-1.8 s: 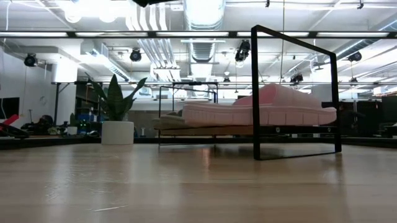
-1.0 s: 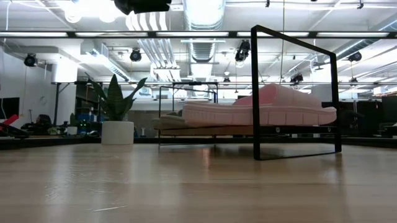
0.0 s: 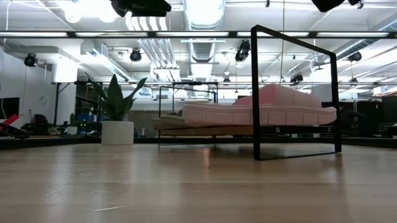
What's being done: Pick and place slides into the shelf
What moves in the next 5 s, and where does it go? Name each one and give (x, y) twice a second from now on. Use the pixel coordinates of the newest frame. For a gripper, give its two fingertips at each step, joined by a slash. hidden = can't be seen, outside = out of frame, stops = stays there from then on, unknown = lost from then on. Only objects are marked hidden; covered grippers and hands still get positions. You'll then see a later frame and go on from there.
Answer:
pink slide sandal: (263, 110) (263, 110) (263, 110) (263, 110) (261, 110) (255, 110) stops
robot's left gripper: (164, 13)/(169, 9) (164, 14)/(169, 9) (164, 14)/(169, 9) (164, 15)/(169, 10) (164, 15)/(169, 10) (163, 18)/(168, 14) (163, 19)/(168, 15) (162, 18)/(167, 13) (161, 19)/(155, 10) (167, 62)/(161, 66) (175, 86)/(174, 87)
robot's right gripper: (351, 2)/(351, 2) (352, 55)/(352, 55) (339, 92)/(339, 92) (329, 109)/(329, 108) (332, 120)/(332, 120) (318, 118)/(318, 117) (316, 117)/(316, 117) (326, 68)/(326, 68) outside stops

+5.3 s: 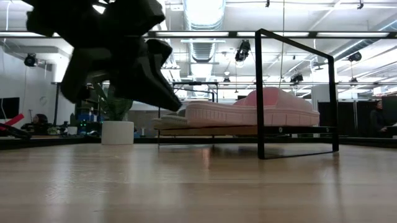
pink slide sandal: (256, 111) (256, 111) (257, 111) (257, 111) (257, 111) (257, 111) (257, 111) (257, 111) (260, 108) (263, 103) (269, 98)
robot's left gripper: (184, 101)/(184, 101) (191, 100)/(191, 100) (204, 87)/(204, 87) (216, 70)/(216, 70) (229, 64)/(229, 64) (242, 63)/(238, 71) (253, 77)/(248, 88) (262, 84)/(258, 95) (262, 94)/(261, 95) (266, 80)/(266, 80) (271, 81)/(271, 81)

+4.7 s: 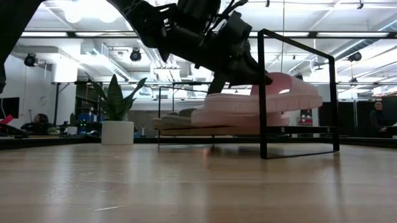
pink slide sandal: (266, 96) (271, 99) (272, 99) (269, 105) (276, 98) (274, 111) stops
robot's left gripper: (267, 77)/(267, 77) (272, 77)/(272, 77) (273, 75)/(272, 77) (273, 73)/(271, 84) (280, 72)/(280, 83) (276, 80)/(275, 90) (246, 61)/(242, 64) (187, 8)/(186, 6) (123, 4)/(123, 3) (97, 23)/(97, 22) (96, 54)/(96, 53)

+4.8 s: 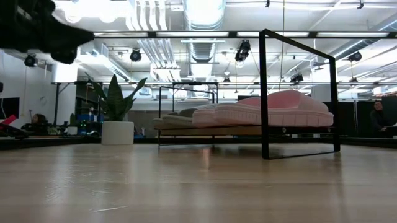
robot's left gripper: (94, 40)/(94, 39) (98, 57)/(97, 57) (98, 58)/(98, 58) (100, 60)/(100, 60) (101, 64)/(101, 64) (102, 68)/(101, 68) (102, 68)/(101, 68) (100, 66)/(100, 66) (99, 64)/(99, 64) (97, 63)/(97, 63) (95, 57)/(94, 57)
robot's right gripper: outside outside (324, 15)/(324, 15) outside (304, 18)/(304, 18) (310, 27)/(310, 27) (320, 38)/(320, 38) (323, 50)/(323, 50) (330, 46)/(330, 46) stops

